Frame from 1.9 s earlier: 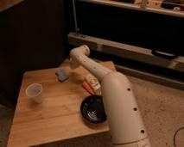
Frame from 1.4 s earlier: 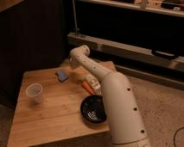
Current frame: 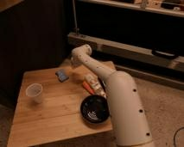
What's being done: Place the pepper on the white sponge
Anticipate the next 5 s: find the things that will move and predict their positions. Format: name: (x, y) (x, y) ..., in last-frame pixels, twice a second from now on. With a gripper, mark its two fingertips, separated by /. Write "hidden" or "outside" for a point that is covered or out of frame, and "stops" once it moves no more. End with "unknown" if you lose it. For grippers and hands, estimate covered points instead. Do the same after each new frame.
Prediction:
cream plastic bottle: (94, 84) (94, 84) (94, 84) (94, 84) (94, 84) (94, 84) (94, 84) (94, 84) (94, 84) (95, 84) (99, 83)
robot's right gripper: (74, 68)/(73, 68) (80, 64)/(79, 65) (83, 70)/(78, 73) (83, 71)/(77, 76) (84, 75)/(78, 79) (85, 85)/(78, 88) (85, 89)/(78, 93) (87, 91)/(80, 94) (89, 89)/(83, 93) (91, 87)/(86, 91) (96, 85)/(85, 93)

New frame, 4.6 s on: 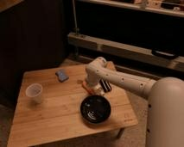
orange toy carrot: (88, 87) (88, 87) (87, 87) (87, 87) (87, 87) (87, 87) (87, 87) (88, 87) (86, 79) (83, 69) (74, 67)
cream plastic bottle: (95, 84) (100, 82) (102, 82) (102, 81) (102, 81) (102, 81) (102, 81) (102, 81) (102, 81) (102, 81) hidden
black and white striped sponge: (105, 83) (109, 82) (110, 81) (110, 81) (110, 81) (110, 81) (110, 81) (110, 81) hidden hidden hidden
robot's right gripper: (92, 87)/(86, 91) (97, 84)/(85, 93) (98, 83)/(85, 91) (95, 82)/(83, 89) (92, 83)/(83, 89) (91, 83)/(83, 89) (89, 84)/(83, 89) (89, 85)/(84, 88) (89, 75)/(84, 78) (80, 65)/(76, 68) (67, 61)/(63, 64)

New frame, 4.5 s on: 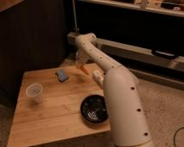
orange toy carrot: (83, 69) (74, 67) (66, 66) (62, 70) (62, 72) (62, 75) (63, 74) (64, 74) stops
robot's right gripper: (80, 65)/(76, 68) (67, 61)/(63, 64) (64, 64)/(60, 68) (61, 67)/(57, 70) (60, 71)/(56, 74) (61, 72)/(57, 76) (62, 72)/(58, 75) (63, 72)/(59, 75) stops

